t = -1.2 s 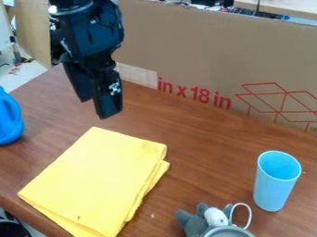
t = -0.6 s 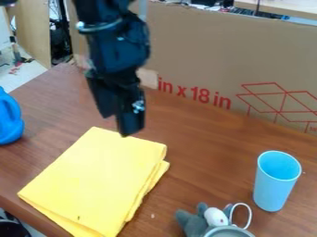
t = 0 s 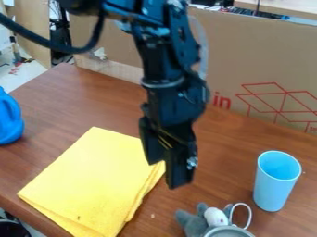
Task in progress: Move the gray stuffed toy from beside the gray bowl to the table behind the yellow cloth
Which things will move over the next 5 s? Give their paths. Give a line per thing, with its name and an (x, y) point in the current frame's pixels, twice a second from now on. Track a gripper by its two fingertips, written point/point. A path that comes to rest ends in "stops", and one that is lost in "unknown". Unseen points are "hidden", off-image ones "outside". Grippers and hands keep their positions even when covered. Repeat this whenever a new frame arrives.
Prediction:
gray stuffed toy: (208, 223) (208, 223) (208, 223) (208, 223) (208, 223) (208, 223) (206, 223) (191, 218) (173, 193) (169, 119) (166, 96)
black robot gripper: (156, 162)/(179, 186) (178, 173)/(204, 197) (183, 180)/(211, 202) (188, 187)/(217, 207) (192, 199)/(221, 220) (193, 207)/(222, 229) (194, 212)/(219, 232) (182, 206)/(202, 222) (167, 177)/(184, 192) (160, 104)/(176, 116) (158, 83)/(174, 91)

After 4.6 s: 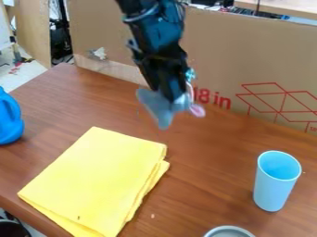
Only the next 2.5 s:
gray stuffed toy: (168, 104) (167, 97) (171, 100) (167, 116) (165, 116) (163, 115)
black robot gripper: (158, 89)/(175, 100) (159, 84)/(175, 92) (163, 89)/(178, 97) (158, 102)/(174, 110) (154, 80)/(177, 90) (151, 62)/(178, 74)

